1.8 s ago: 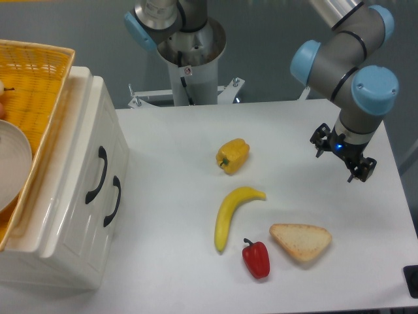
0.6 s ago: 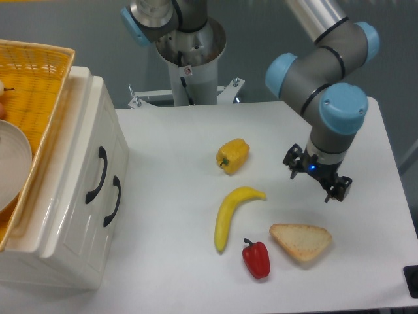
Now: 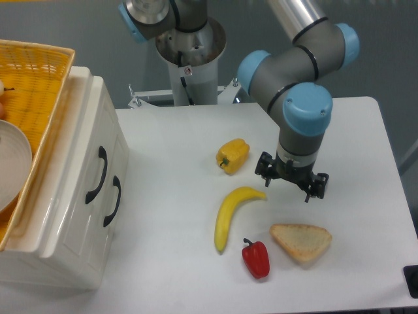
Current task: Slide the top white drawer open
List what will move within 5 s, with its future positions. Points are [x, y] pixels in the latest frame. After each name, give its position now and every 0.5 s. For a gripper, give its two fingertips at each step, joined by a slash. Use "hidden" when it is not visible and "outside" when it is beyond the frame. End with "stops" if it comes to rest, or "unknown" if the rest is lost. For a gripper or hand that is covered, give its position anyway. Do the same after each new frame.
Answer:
gripper: [305, 200]/[269, 186] [268, 184]/[228, 178] [212, 181]/[173, 173] [183, 165]/[144, 156] [162, 175]/[122, 165] [150, 180]/[109, 170] [144, 183]/[104, 173] [141, 184]/[101, 173] stops

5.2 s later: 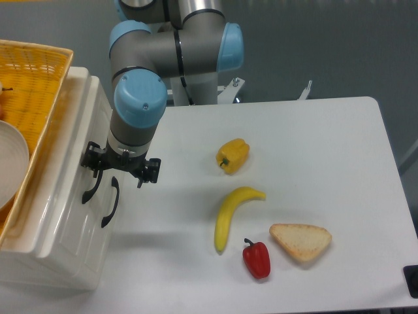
white drawer with black handle: [82, 173] [82, 173] [82, 173] [83, 173] [84, 172] [84, 172] [86, 173] [88, 174] [91, 175] [94, 175] [98, 175]
gripper: [138, 183]/[98, 174] [138, 183]/[98, 173] [139, 184]/[100, 175] [141, 184]/[101, 174] [142, 182]/[102, 172] [142, 182]/[103, 172] [144, 183]/[105, 173] [150, 184]/[111, 174] [159, 186]/[120, 176] [171, 186]/[132, 177] [178, 187]/[139, 179]

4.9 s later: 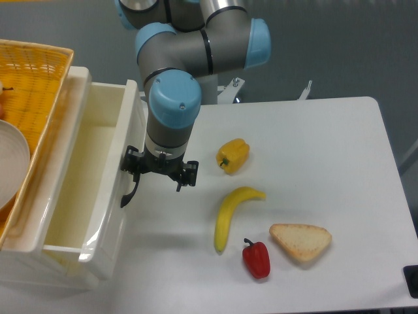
white drawer with black handle: [97, 175] [101, 176] [105, 176] [108, 177] [111, 178] [113, 178] stops
gripper: [177, 187]/[138, 178] [187, 188]/[148, 179] [198, 189]/[159, 180] [205, 189]/[166, 181] [213, 192]/[174, 185] [219, 191]/[180, 184] [220, 192]/[181, 185] [218, 192]/[180, 185] [219, 193]/[181, 186] [225, 193]/[187, 186] [251, 193]/[212, 184]

